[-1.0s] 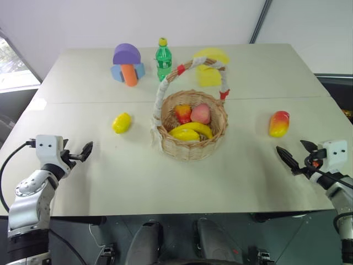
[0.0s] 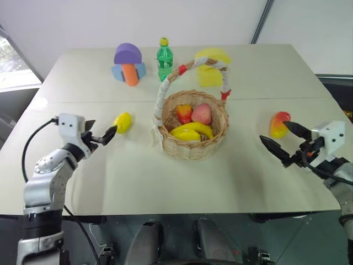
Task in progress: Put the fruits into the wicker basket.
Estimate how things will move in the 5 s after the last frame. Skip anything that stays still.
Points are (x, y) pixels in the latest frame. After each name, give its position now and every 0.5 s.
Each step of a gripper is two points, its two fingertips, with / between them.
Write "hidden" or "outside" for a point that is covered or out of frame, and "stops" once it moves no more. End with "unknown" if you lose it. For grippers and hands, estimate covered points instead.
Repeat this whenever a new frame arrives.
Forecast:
yellow lemon: (122, 123) (122, 123) (121, 119) (151, 120) (191, 129) (200, 136) (202, 137) (199, 137) (202, 138) stops
red-yellow mango: (279, 124) hidden hidden hidden hidden (279, 124) (284, 122) (274, 105) (200, 110) (186, 119) (181, 117)
wicker basket: (191, 119) (191, 119) (191, 119) (198, 119) (193, 119) (191, 119) (191, 119) (186, 118) (190, 119) stops
left gripper: (117, 125)/(95, 120) (131, 121)/(111, 115) (128, 123)/(113, 116) (161, 130)/(147, 115) (203, 130)/(186, 118) (203, 144)/(188, 121) (203, 147)/(189, 122) (166, 135)/(150, 115) (165, 135)/(149, 115) (165, 141)/(149, 121) (171, 142)/(155, 122)
right gripper: (260, 135)/(282, 122) (206, 145)/(222, 118) (202, 145)/(218, 118) (216, 136)/(233, 112) (227, 124)/(247, 104) (263, 123)/(281, 114) (275, 123)/(290, 116) (261, 112)/(279, 100) (191, 117)/(208, 105) (195, 142)/(211, 116) (212, 113)/(229, 103)

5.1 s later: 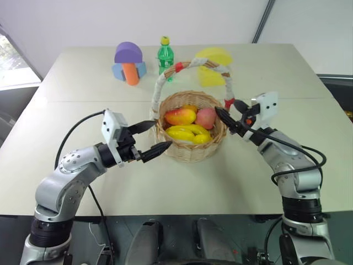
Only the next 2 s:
yellow lemon: (202, 138) (219, 125) (286, 107) (287, 111) (283, 110)
red-yellow mango: (180, 116) (205, 103) (285, 87) (286, 93) (281, 92)
wicker basket: (191, 119) (215, 107) (290, 91) (291, 96) (287, 94)
left gripper: (172, 142)/(156, 122) (176, 142)/(161, 123) (182, 142)/(167, 122) (169, 139)/(153, 123) (149, 137)/(132, 124)
right gripper: (215, 107)/(233, 100) (248, 98)/(254, 96) (324, 93)/(336, 90) (297, 113)/(317, 106) (260, 134)/(282, 122)

